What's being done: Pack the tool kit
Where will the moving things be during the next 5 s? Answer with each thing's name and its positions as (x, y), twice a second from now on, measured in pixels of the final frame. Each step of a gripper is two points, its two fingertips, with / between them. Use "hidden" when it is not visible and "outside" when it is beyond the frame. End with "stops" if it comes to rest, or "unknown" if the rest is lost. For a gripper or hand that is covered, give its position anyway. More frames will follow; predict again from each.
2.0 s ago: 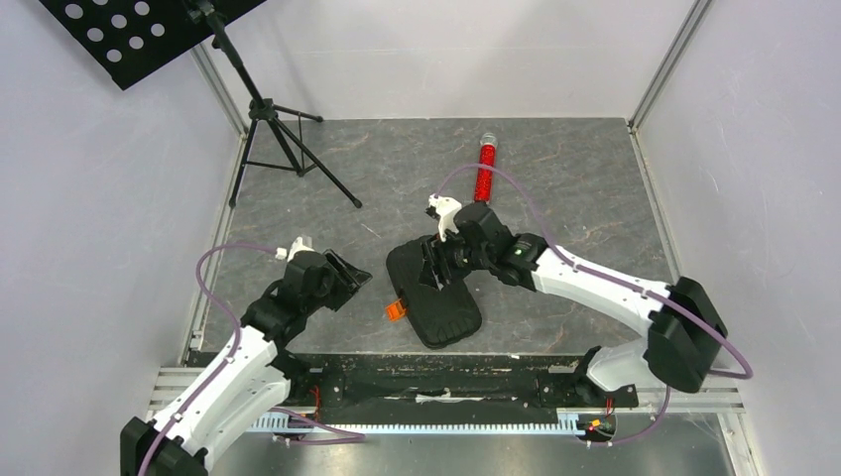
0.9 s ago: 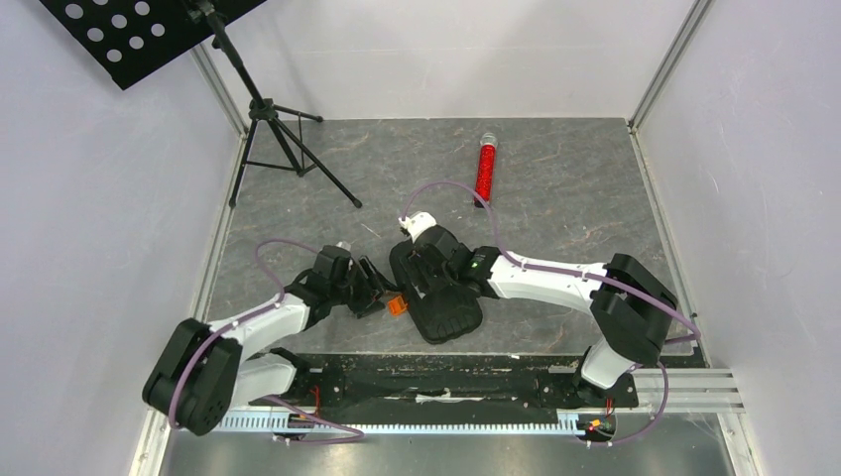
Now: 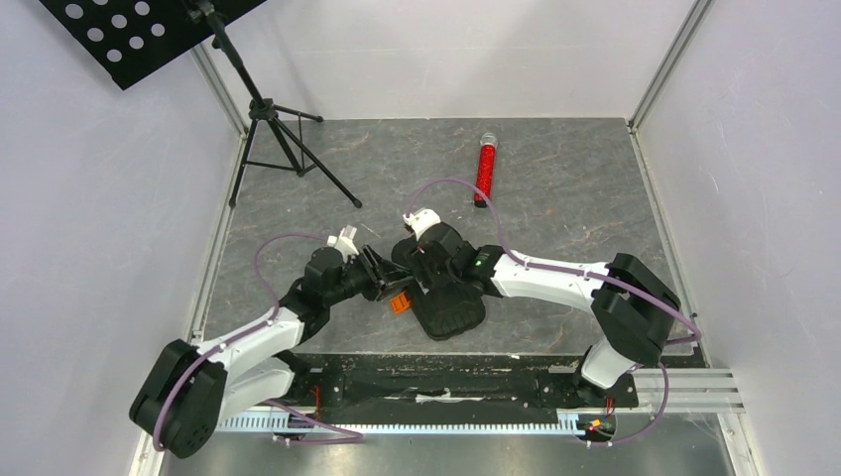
robot's left gripper: (409, 280)/(414, 273) (404, 276)/(413, 267) (381, 301)/(388, 296) (394, 306)/(402, 301) (396, 303)/(398, 302) (404, 291)/(406, 289) (413, 286)/(415, 285) (386, 304)/(394, 299) (395, 304)/(402, 300) stops

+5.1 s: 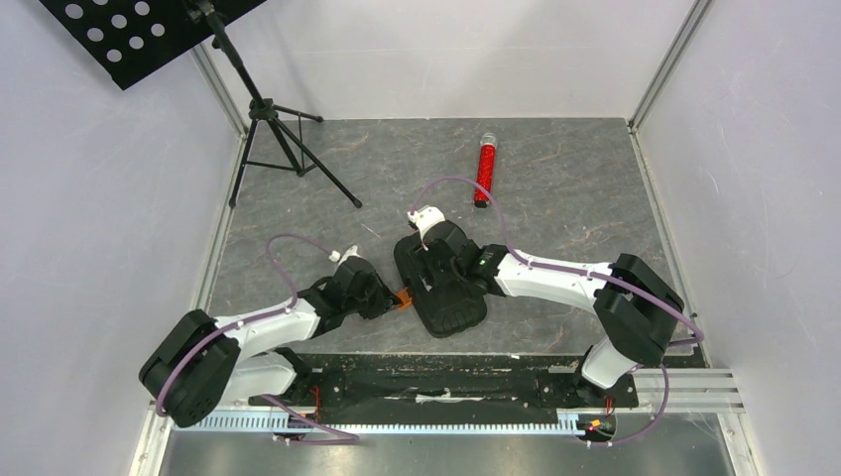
black tool case with orange latch: (440, 285) (440, 285) (443, 283) (443, 282) (445, 281) (456, 270) (457, 269) (459, 268) (461, 269) stops
robot's left gripper: (397, 303)/(401, 301) (397, 302)/(399, 300) (400, 298)/(402, 296) (417, 278)/(418, 277) (390, 274)/(397, 269) (393, 289)/(406, 281) (414, 276)/(428, 273) (422, 273)/(435, 272) (429, 273)/(439, 272) (433, 271)/(441, 268) (437, 277)/(444, 272)
robot's right gripper: (423, 274)/(442, 260) (423, 274)/(442, 260) (425, 274)/(444, 260) (425, 274)/(444, 260) (427, 272)/(446, 258) (441, 258)/(459, 245) (442, 259)/(458, 245) (442, 259)/(459, 246) (445, 261)/(461, 247) (447, 261)/(463, 248) (455, 275)/(477, 255)

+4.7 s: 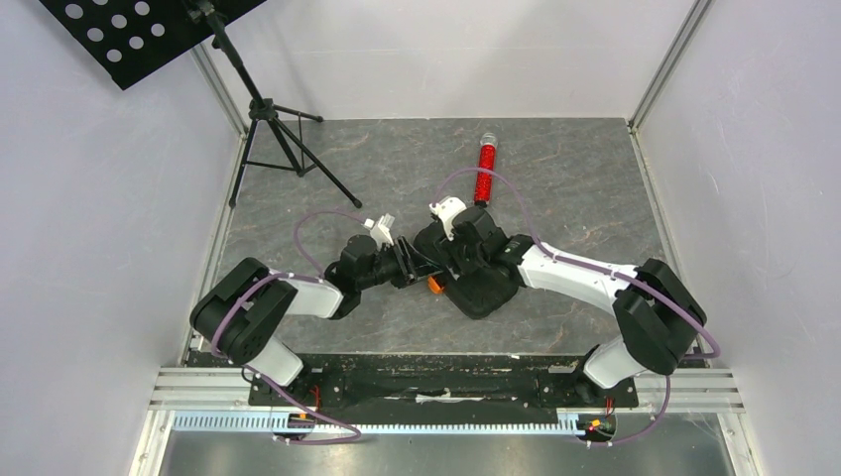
robot's left gripper: (435, 272)/(442, 268) (438, 277)/(445, 272) (439, 277)/(447, 272) (439, 277)/(447, 272) (440, 277)/(448, 272) (440, 278)/(448, 272) (434, 269)/(446, 261) (421, 274)/(433, 266) (429, 292)/(438, 285) (427, 286)/(441, 280) (435, 286)/(442, 284)
robot's right gripper: (449, 262)/(466, 248) (446, 283)/(467, 257) (443, 300)/(462, 271) (447, 291)/(467, 266) (444, 296)/(465, 267) (443, 292)/(465, 267) (448, 286)/(464, 269) (450, 279)/(458, 271) stops

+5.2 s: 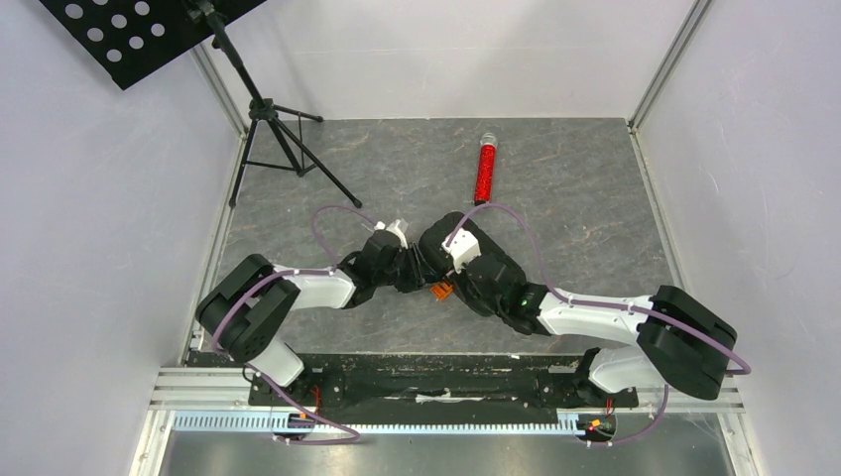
robot's left gripper: (437, 282)/(442, 280) (441, 283)/(447, 280) (432, 271)/(442, 272) (432, 285)/(440, 287) (440, 285)/(440, 285) (439, 287)/(439, 287) (444, 285)/(444, 285) (442, 279)/(445, 279) (422, 270)/(432, 269) (436, 289)/(444, 290) (450, 290)/(450, 290)
robot's right gripper: (451, 273)/(456, 269) (448, 279)/(457, 270) (445, 282)/(453, 273) (449, 270)/(463, 258) (458, 279)/(473, 265) (442, 305)/(457, 281) (448, 301)/(460, 281) (456, 286)/(466, 273) (451, 287)/(463, 273) (450, 278)/(466, 264) (460, 295)/(478, 278)

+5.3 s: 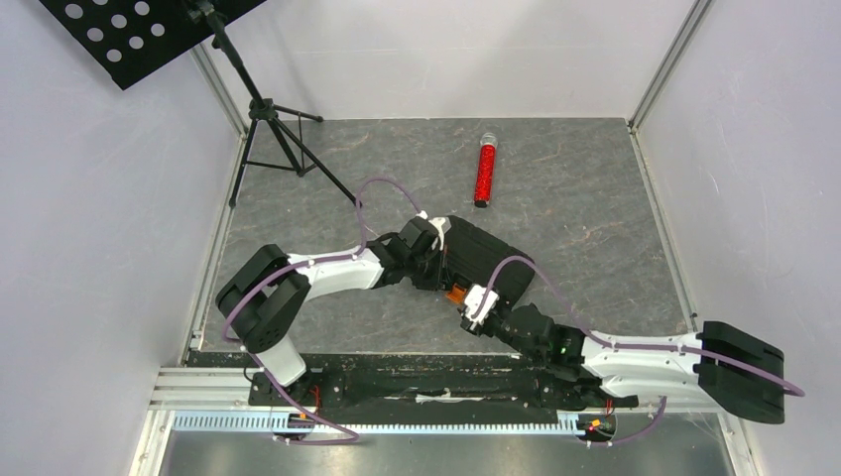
robot's right gripper: (458, 306)/(469, 289) (456, 305)/(461, 294) (454, 306)/(460, 293) (459, 301)/(467, 287) (468, 297)/(478, 284) (464, 306)/(472, 289) (457, 315)/(461, 299) stops

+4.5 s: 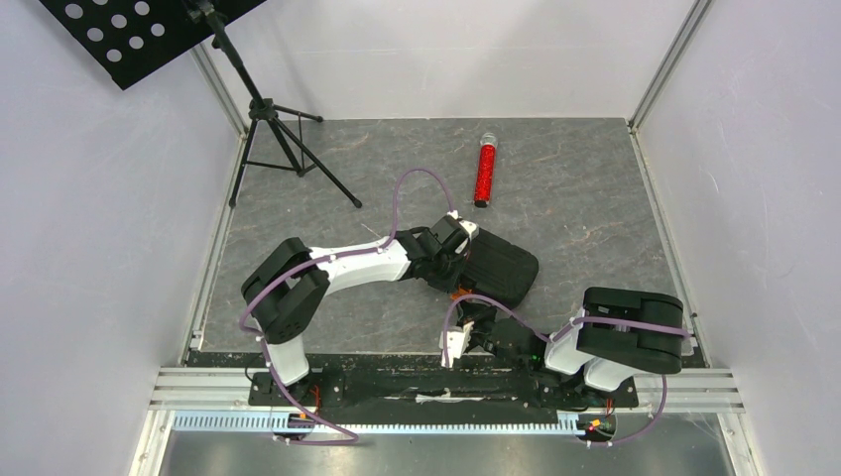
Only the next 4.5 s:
black tool case with orange latch: (485, 263) (484, 262) (482, 258) (479, 255) (479, 253) (480, 252) (480, 250) (481, 248) stops
robot's left gripper: (457, 291)/(457, 291) (451, 275)/(463, 280) (427, 267)/(441, 267) (441, 293)/(444, 292) (452, 291)/(456, 289) (445, 291)/(453, 286) (452, 284)/(455, 281) (456, 280)/(459, 279) (457, 280)/(459, 278) (457, 274)/(461, 271)
robot's right gripper: (455, 301)/(456, 300) (455, 300)/(455, 300) (454, 291)/(454, 291) (453, 285)/(453, 285) (454, 281)/(454, 281) (458, 276)/(458, 276) (457, 276)/(457, 276) (445, 251)/(459, 235) (458, 274)/(474, 249) (464, 262)/(474, 248)

